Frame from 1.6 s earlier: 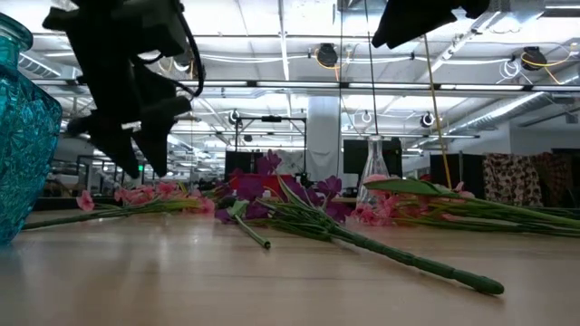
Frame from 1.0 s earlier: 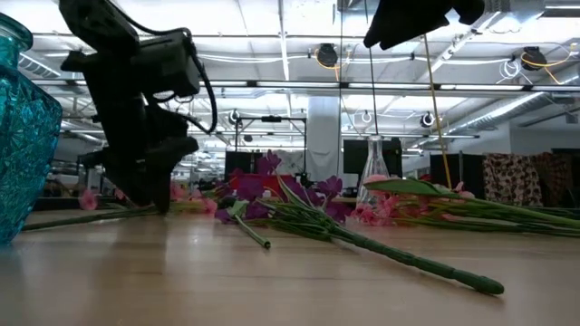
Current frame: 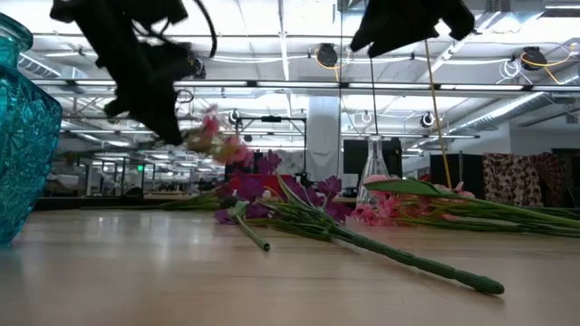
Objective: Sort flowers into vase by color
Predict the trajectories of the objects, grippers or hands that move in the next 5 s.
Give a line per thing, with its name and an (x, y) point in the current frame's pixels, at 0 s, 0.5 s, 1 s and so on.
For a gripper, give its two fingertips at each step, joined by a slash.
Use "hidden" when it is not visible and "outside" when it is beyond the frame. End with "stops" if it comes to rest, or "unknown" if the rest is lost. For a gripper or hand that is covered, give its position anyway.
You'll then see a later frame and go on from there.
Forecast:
pink flower bunch: (190, 138) (176, 77) (161, 16) (194, 20) (221, 23) (230, 24) (239, 26) (267, 26) (372, 18) (444, 43) (449, 108)
robot's left gripper: (176, 142)/(177, 142) (229, 45)/(230, 43) outside outside outside outside outside outside (175, 74)/(171, 59) (164, 87)/(168, 92) (171, 121)/(170, 129)
robot's right gripper: (354, 51)/(368, 56) (292, 45)/(305, 55) outside outside outside outside outside outside outside (463, 58)/(463, 58) (498, 139)/(498, 139)

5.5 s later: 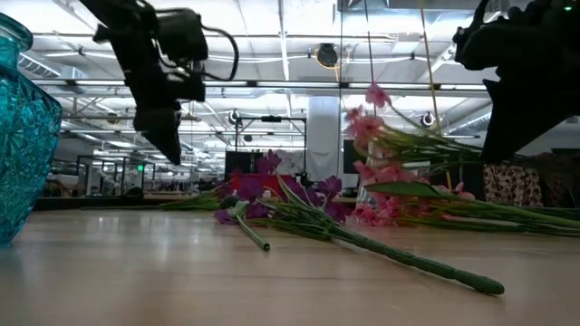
pink flower bunch: (440, 152) (426, 190) stops
purple flower bunch: (192, 199) (192, 199) (192, 199) (192, 199) (190, 197) (190, 127) (190, 57) (154, 23) (93, 12) (83, 12) (73, 12)
robot's left gripper: (178, 150)/(176, 160) (174, 180)/(174, 189) (180, 200)/(177, 208) (181, 206)/(180, 213) (181, 210)/(181, 210) (177, 183)/(177, 183) (204, 79)/(204, 77) outside outside outside outside
robot's right gripper: (489, 165)/(492, 165) (490, 160)/(501, 163) (498, 134)/(511, 143) (473, 119)/(485, 131) (463, 110)/(475, 125) (439, 77)/(449, 98) outside/(390, 7) outside outside outside outside

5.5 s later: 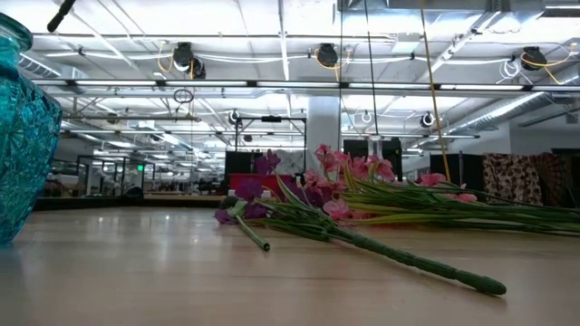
purple flower bunch: (63, 13) hidden hidden hidden hidden hidden hidden hidden (58, 24) (61, 28) (64, 30)
blue glass vase: (20, 131) (20, 131) (20, 131) (20, 131) (20, 131) (20, 131) (19, 131) (21, 131) (38, 136) stops
robot's left gripper: outside outside outside outside outside (128, 3)/outside (128, 3)/outside (126, 9)/outside (117, 12)/outside (101, 4)/outside (85, 14)/outside

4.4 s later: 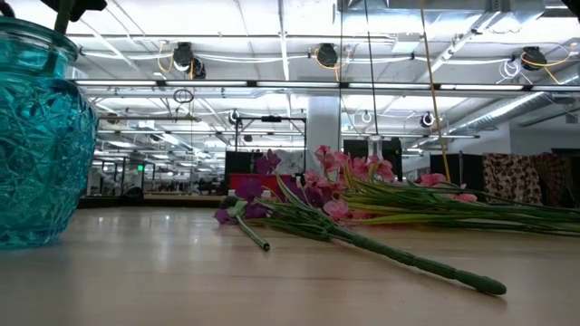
purple flower bunch: (61, 27) (64, 30) (66, 33) (65, 41) (53, 53) (53, 59) (53, 61) (45, 64) (37, 67) (33, 68) (32, 68)
single-stem flower with leaf: (241, 221) (241, 221) (241, 221) (241, 221) (241, 221) (241, 221) (241, 221) (241, 221) (241, 221) (236, 222) (228, 225)
robot's left gripper: (104, 4)/outside (93, 10)/outside (64, 0)/outside outside outside outside outside (15, 13)/outside (43, 76)/outside stops
robot's right gripper: outside outside outside outside outside outside outside/(141, 34) (180, 45)/(229, 82) (192, 205)/(242, 192) (219, 221)/(257, 214) (226, 256)/(242, 255)

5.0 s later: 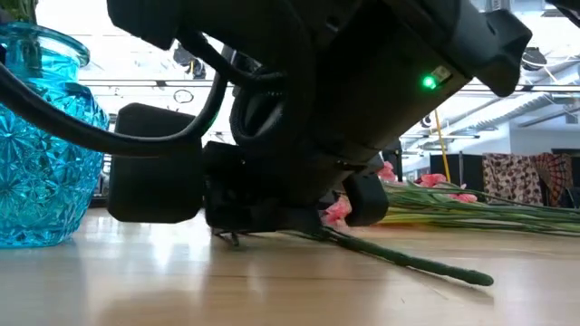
single-stem flower with leaf: (228, 225) (217, 157) (206, 90) hidden hidden hidden hidden hidden hidden hidden hidden
robot's left gripper: (41, 74)/outside (40, 73)/outside (42, 63)/outside (49, 29)/outside outside outside outside outside outside outside outside
robot's right gripper: (226, 256)/(242, 255) (236, 241)/(237, 241) (233, 121)/(233, 121) outside outside outside outside outside outside outside outside

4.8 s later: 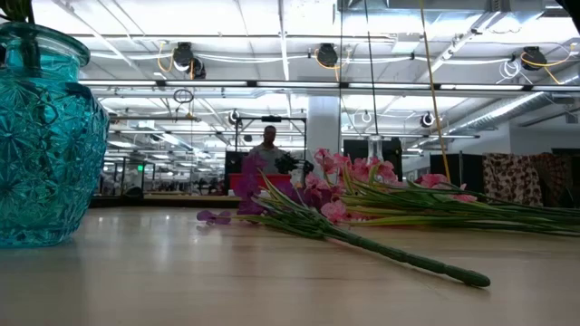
single-stem flower with leaf: hidden hidden hidden (170, 2) (164, 14) (160, 31) (161, 40) (159, 41) (156, 43) (195, 23) hidden
robot's left gripper: outside outside outside outside outside outside outside outside outside outside (128, 30)/(110, 11)

